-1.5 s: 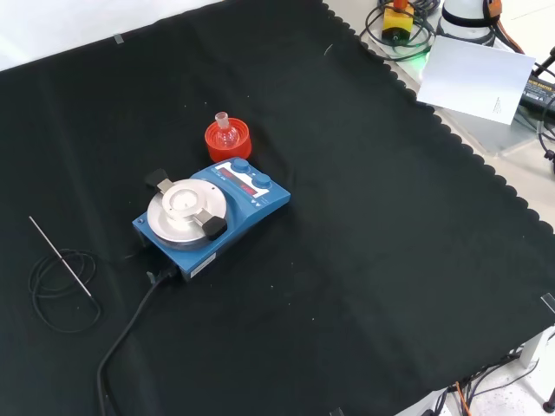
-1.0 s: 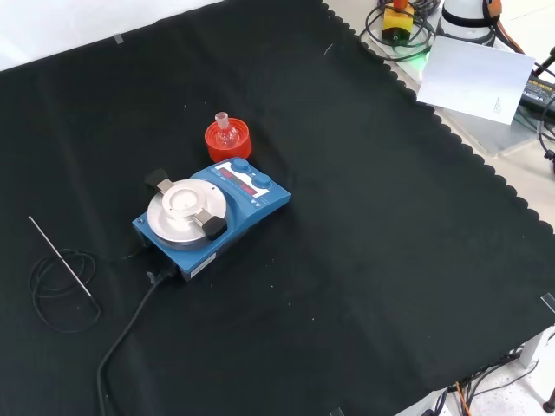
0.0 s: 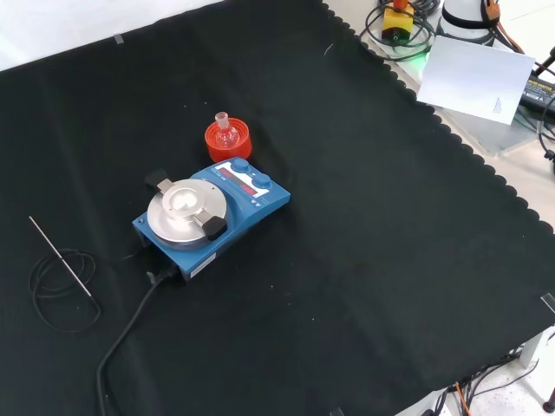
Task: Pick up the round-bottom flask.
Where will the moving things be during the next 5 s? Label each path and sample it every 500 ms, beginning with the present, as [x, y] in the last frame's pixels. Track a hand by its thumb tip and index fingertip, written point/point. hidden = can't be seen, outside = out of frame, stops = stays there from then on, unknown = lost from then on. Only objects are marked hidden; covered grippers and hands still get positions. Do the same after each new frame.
white five-fingered robot hand: outside outside outside [234, 37]/[193, 28] [234, 60]/[192, 51] [233, 82]/[191, 75] [234, 96]/[190, 88] [236, 108]/[194, 100] [238, 114]/[198, 107] [238, 116]/[202, 111] [239, 119]/[206, 114]

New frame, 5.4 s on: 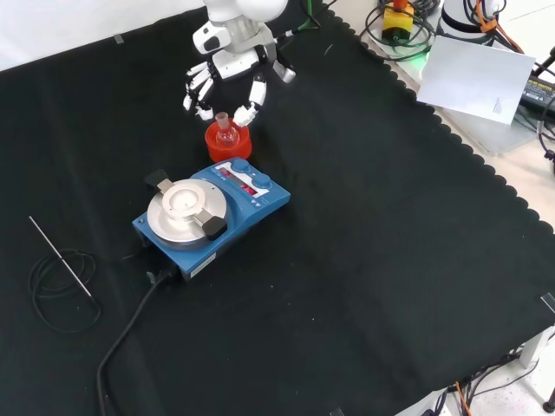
white five-fingered robot hand: [239, 121]/[207, 116] [238, 124]/[209, 119] [237, 123]/[213, 118] [237, 122]/[217, 117] [237, 121]/[220, 116] [238, 121]/[207, 115] [238, 123]/[199, 115] [237, 127]/[201, 120] [236, 127]/[207, 123] [235, 127]/[211, 123] [233, 127]/[213, 124]

